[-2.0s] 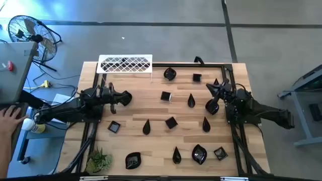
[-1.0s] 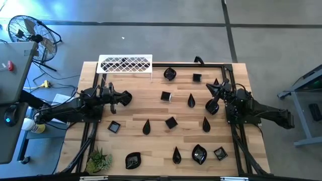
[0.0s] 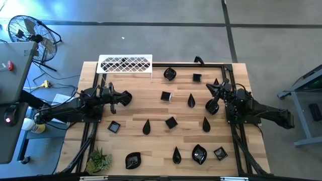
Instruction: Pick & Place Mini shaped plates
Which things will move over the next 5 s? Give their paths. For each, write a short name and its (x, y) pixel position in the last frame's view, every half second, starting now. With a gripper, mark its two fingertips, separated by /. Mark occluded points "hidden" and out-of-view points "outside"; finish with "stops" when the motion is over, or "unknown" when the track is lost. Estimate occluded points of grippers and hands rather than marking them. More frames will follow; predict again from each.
robot's left gripper: (128, 96)/(128, 96) (128, 96)/(128, 96) (128, 96)/(128, 96) (128, 96)/(128, 96) (127, 95)/(127, 95) (127, 97)/(129, 99) (128, 102)/(130, 105) (128, 102)/(129, 105) (126, 99)/(127, 102) (126, 100)/(127, 103) (126, 104)/(127, 105)

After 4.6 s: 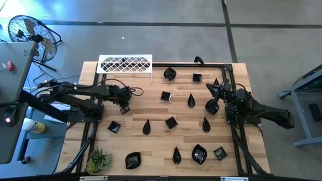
black leaf-shaped bowl: (125, 96) (126, 103) (127, 110) (126, 128) (123, 140) (121, 155) (120, 161) (118, 167) (127, 160) (125, 161) (122, 162)
potted succulent plant: (99, 162) (99, 162) (99, 162) (99, 162) (99, 162) (98, 162) (98, 162) (97, 162) (98, 155) stops
robot's left gripper: (125, 100)/(127, 103) (128, 106)/(128, 106) (128, 120)/(128, 120) (122, 136)/(122, 136) (118, 148)/(118, 148) (113, 165)/(113, 165) (110, 168)/(109, 168) outside (109, 164)/(109, 164) (108, 172)/(108, 172) (107, 172)/(107, 172)

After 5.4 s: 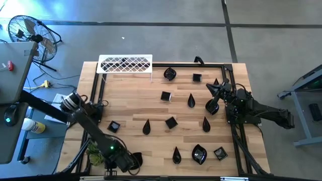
black leaf-shaped bowl: (127, 160) hidden hidden hidden (139, 134) (135, 115) (127, 82) (121, 57) (122, 59) stops
robot's left gripper: (108, 168)/(108, 168) outside outside outside (132, 155)/(132, 155) (140, 99)/(140, 99) (132, 68)/(132, 68) (124, 63)/(124, 63) (121, 64)/(121, 64) stops

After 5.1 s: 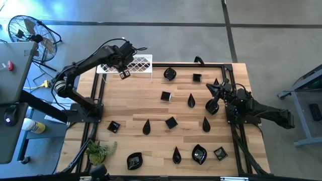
robot's left gripper: (121, 64)/(123, 66) (133, 63)/(134, 66) (151, 80)/(152, 82) (150, 87)/(150, 88) stops
robot's right gripper: (206, 84)/(206, 84) (206, 84)/(206, 84) (206, 84)/(206, 84) (206, 84)/(206, 84) (206, 84)/(206, 84) (206, 84)/(206, 84) (203, 86)/(203, 86) (197, 93)/(199, 91) (193, 98)/(195, 97) (192, 98)/(192, 98) (186, 93)/(186, 93)

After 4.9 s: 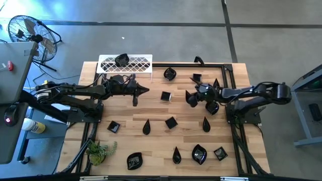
black teardrop dish: (189, 98) (174, 99) (159, 101) (144, 102) stops
robot's left gripper: (149, 89)/(149, 90) (148, 86)/(148, 86) (142, 85)/(142, 85) (142, 85)/(142, 85) (141, 85)/(141, 85) (142, 90)/(142, 91) (140, 94)/(140, 95) (137, 96)/(139, 98) (138, 97)/(139, 99) (141, 98)/(142, 100) (142, 99)/(142, 99)
robot's right gripper: (189, 95)/(189, 95) (165, 92)/(165, 92) (147, 97)/(147, 97) (145, 98)/(145, 98) (147, 96)/(147, 95) (166, 87)/(166, 87) (175, 83)/(175, 83) stops

